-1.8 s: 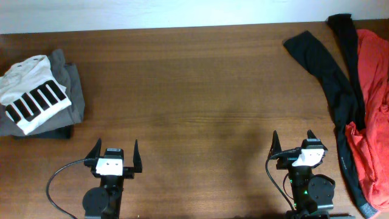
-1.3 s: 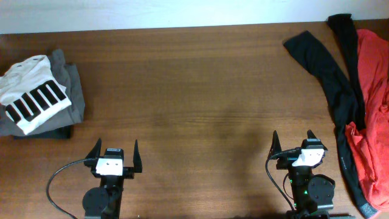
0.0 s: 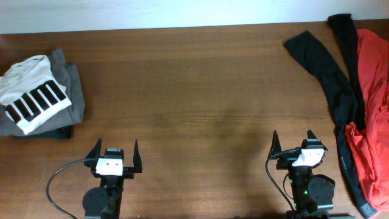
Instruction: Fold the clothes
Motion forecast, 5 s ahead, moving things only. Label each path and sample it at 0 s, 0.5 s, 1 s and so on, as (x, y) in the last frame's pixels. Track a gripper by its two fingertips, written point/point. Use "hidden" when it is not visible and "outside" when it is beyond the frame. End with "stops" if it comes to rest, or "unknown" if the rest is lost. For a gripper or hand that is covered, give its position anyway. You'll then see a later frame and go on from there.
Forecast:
robot's left gripper: (102, 139)/(135, 141) (102, 139)/(135, 141) (102, 139)/(135, 141) (102, 139)/(135, 141) (102, 139)/(135, 141) (98, 138)/(133, 140) (93, 117)/(129, 120) (101, 112)/(135, 117) stops
robot's right gripper: (276, 131)/(308, 131) (276, 131)/(308, 131) (276, 131)/(308, 131) (276, 131)/(308, 131) (276, 131)/(308, 131) (277, 134)/(310, 134) (292, 121)/(329, 124) (325, 123)/(358, 139) (349, 144)/(372, 163) (350, 138)/(369, 154) (352, 138)/(370, 152)

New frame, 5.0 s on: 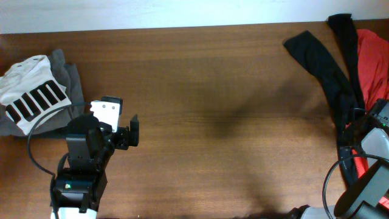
red T-shirt: (374, 120) (374, 120) (373, 112) (371, 104) (342, 101) (310, 106) (297, 108) (294, 108) (294, 108) (294, 108) (283, 107)
black leggings: (340, 97) (340, 97) (340, 97) (340, 97) (339, 102) (334, 108) (330, 113) (328, 116) (328, 116) (328, 116) (324, 117)
robot's left gripper: (101, 112)/(135, 117) (101, 112)/(135, 117) (101, 112)/(135, 117) (101, 111)/(135, 116) (101, 111)/(135, 115) (100, 108)/(135, 113) (130, 110)/(160, 116) (193, 122)/(217, 127) (216, 131)/(238, 136) (232, 123)/(240, 124) (222, 112)/(222, 112)
robot's right gripper: (352, 138)/(370, 152) (359, 143)/(373, 155) (363, 150)/(365, 152) (360, 116)/(361, 116) (248, 100)/(248, 100) (209, 98)/(214, 96) (300, 104)/(315, 106) (325, 117)/(342, 124) (323, 117)/(340, 124) (323, 118)/(340, 125) (321, 118)/(337, 125)

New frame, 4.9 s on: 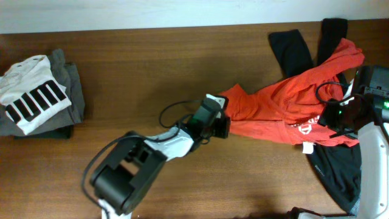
red T-shirt: (293, 108) (245, 104) (237, 103) (229, 103) (229, 103) (229, 103) (229, 103) (219, 106) (201, 106) stops
black leggings: (328, 116) (306, 122) (302, 123) (298, 123) (298, 123) (298, 123) (298, 123) (298, 123) (292, 125) (290, 126) (301, 126)
robot's left gripper: (228, 121)/(228, 121) (146, 77)/(155, 76) (166, 111)/(191, 109) (207, 140)/(231, 139) (224, 140)/(224, 140) (210, 138)/(225, 136) (227, 135)/(235, 135) (187, 139)/(187, 139) (146, 130)/(146, 130) stops
robot's right gripper: (323, 118)/(339, 125) (317, 119)/(333, 125) (314, 121)/(330, 127) (313, 122)/(329, 127) (313, 122)/(329, 127) (313, 121)/(329, 127) (313, 122)/(329, 127) (313, 123)/(328, 128) (290, 125)/(304, 129) (255, 126)/(265, 126) (304, 118)/(314, 122)

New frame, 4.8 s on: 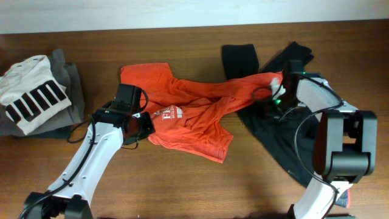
red T-shirt: (197, 107) (202, 109) (205, 109) (205, 109) (207, 109) (223, 114) (219, 115) (210, 115) (201, 114) (201, 113) (198, 111)
black leggings: (290, 126) (317, 126) (333, 127) (333, 128) (334, 128) (342, 130) (341, 130) (339, 131) (337, 131) (338, 132) (342, 132)
robot's left gripper: (145, 131)/(145, 131) (144, 131)/(145, 131) (144, 131)/(144, 131) (144, 131)/(144, 131) (144, 131)/(144, 131) (144, 130)/(145, 130) (141, 128)/(141, 128) (123, 123)/(123, 123) stops
robot's right gripper: (267, 117)/(275, 119) (355, 131)/(365, 140) (334, 96)/(343, 104) (294, 103)/(305, 106) (303, 103)/(314, 106) (357, 115)/(368, 125) (357, 109)/(368, 121) (289, 93)/(305, 93) (247, 92)/(262, 87) (248, 101)/(259, 99) (277, 91)/(277, 91)

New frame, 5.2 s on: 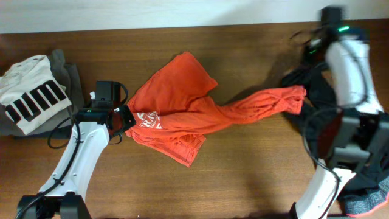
red T-shirt: (198, 111) (198, 111) (198, 111) (198, 111) (202, 106) (207, 102) (208, 100) (208, 100) (209, 100) (211, 101) (214, 101)
robot's left gripper: (122, 123)/(122, 123) (122, 123)/(122, 123) (122, 123)/(122, 123) (122, 123)/(122, 123) (122, 123)/(122, 123) (122, 123)/(122, 123) (122, 121)/(122, 121) (122, 119)/(122, 119) (122, 119)/(122, 119) (115, 111)/(124, 107) (123, 137)/(140, 128)
robot's right gripper: (319, 62)/(319, 62) (336, 70)/(354, 76) (282, 106)/(297, 107) (278, 108)/(292, 110) (287, 117)/(287, 117) (296, 48)/(313, 52) (284, 88)/(300, 92) (278, 96)/(293, 99) (286, 106)/(286, 106) (307, 121)/(308, 121) (309, 120)/(309, 120)

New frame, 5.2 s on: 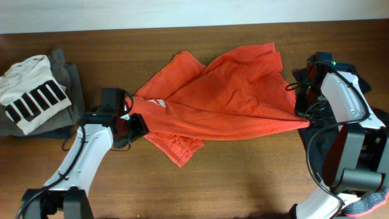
red T-shirt: (215, 101) (215, 101) (213, 102) (209, 99) (195, 82) (196, 73) (198, 64) (201, 61) (206, 75) (208, 99) (204, 105)
robot's left gripper: (130, 137)/(146, 129) (148, 145)/(162, 136) (156, 139)/(156, 139) (127, 106)/(127, 106) (60, 64)/(60, 64) (40, 58)/(40, 58) (87, 18)/(87, 18) outside (122, 106)/(122, 106) (124, 145)/(124, 145) (107, 164)/(107, 164)
robot's right gripper: (309, 120)/(309, 120) (309, 120)/(309, 120) (309, 120)/(309, 120) (307, 111)/(308, 111) (357, 74)/(357, 74) (369, 66)/(369, 66) (323, 44)/(323, 44) (347, 27)/(347, 27) (305, 108)/(305, 108) (294, 148)/(295, 148) (300, 155)/(300, 155)

